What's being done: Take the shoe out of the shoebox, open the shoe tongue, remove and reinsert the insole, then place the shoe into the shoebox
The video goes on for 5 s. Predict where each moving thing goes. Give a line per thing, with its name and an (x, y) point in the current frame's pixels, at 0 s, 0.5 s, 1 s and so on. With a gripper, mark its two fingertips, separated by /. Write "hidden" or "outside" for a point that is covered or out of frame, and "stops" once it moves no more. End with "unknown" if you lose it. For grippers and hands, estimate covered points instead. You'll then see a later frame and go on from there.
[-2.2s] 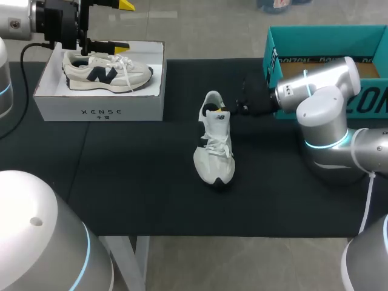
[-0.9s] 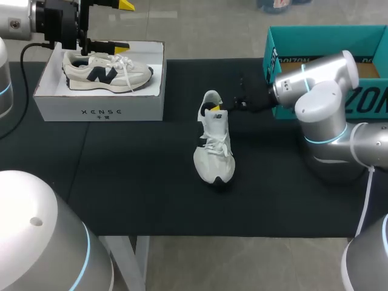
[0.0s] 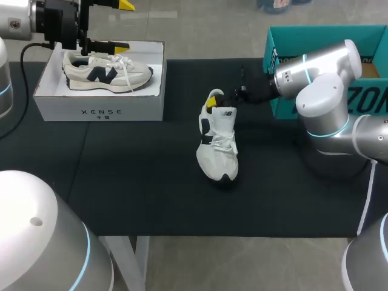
robot's right gripper: (208, 105)/(219, 106) (208, 102)/(221, 103) (210, 101)/(223, 103) (215, 99)/(224, 101) (225, 95)/(225, 95) (225, 95)/(225, 95) (219, 102)/(219, 102) (219, 109)/(219, 109) (218, 119)/(218, 119) (219, 114)/(219, 114) (222, 125)/(222, 125)

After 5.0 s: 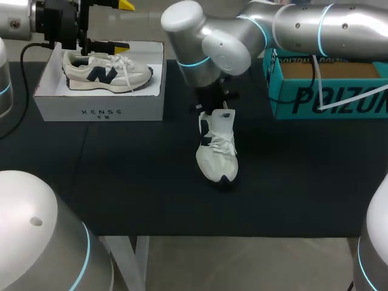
robot's right gripper: (222, 125)/(222, 125) (215, 125)/(215, 125) (215, 120)/(215, 120) (215, 122)/(215, 122) (218, 116)/(218, 116) (215, 118)/(215, 118) (215, 112)/(215, 112) (216, 118)/(216, 118) (210, 120)/(222, 120) (202, 123)/(230, 120) (203, 120)/(231, 117)

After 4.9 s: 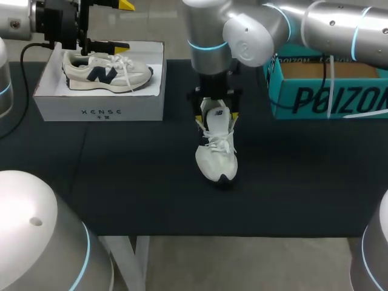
robot's right gripper: (202, 121)/(230, 119) (203, 120)/(232, 118) (199, 126)/(228, 124) (202, 125)/(229, 123) (216, 128)/(221, 128) (225, 128)/(226, 128) (221, 129)/(221, 129) (216, 115)/(216, 115) (213, 109)/(213, 109) (213, 96)/(213, 96) (218, 93)/(218, 91)

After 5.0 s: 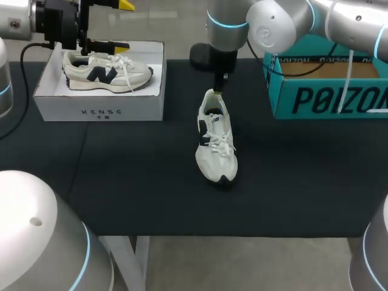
white sneaker: (216, 138) (216, 138) (216, 138) (216, 138) (214, 136) (214, 125) (220, 108) (228, 96) (232, 79) (241, 47) (249, 31)
robot's right gripper: (218, 93)/(218, 91) (214, 91)/(215, 83) (212, 97)/(213, 85) (214, 108)/(215, 94) (212, 105)/(213, 101) (215, 92)/(215, 88) (230, 66)/(231, 62) (241, 58)/(243, 55) (242, 56)/(244, 53) (276, 21)/(280, 18) (284, 17)/(288, 15)

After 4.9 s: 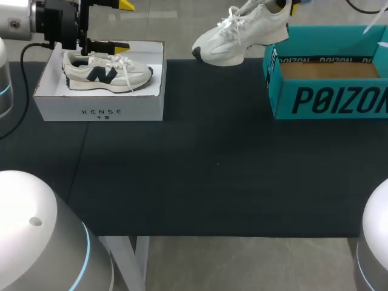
white sneaker: (245, 31) (263, 30) (291, 23) (319, 17) (324, 33) (329, 52) (334, 70) (336, 80) (337, 84) stops
robot's right gripper: (284, 16)/(288, 15) (303, 18)/(308, 16) (346, 9)/(351, 8) (367, 11)/(372, 11) (381, 15)/(387, 15) (383, 37)/(387, 37) (378, 64)/(383, 64) (379, 80)/(384, 80) (376, 85)/outside (367, 58)/outside (381, 32)/outside

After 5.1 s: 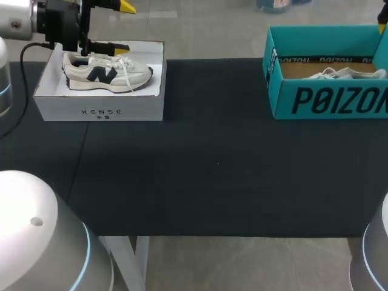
robot's left gripper: (135, 14)/(130, 47) (122, 20)/(107, 44) (123, 15)/(100, 35) (94, 16)/(68, 25) (83, 27)/(57, 32) (83, 24)/(57, 29) (74, 39)/(46, 40) (75, 55)/(48, 52) (80, 59)/(54, 57) (75, 60)/(60, 59) (71, 66)/(59, 65)

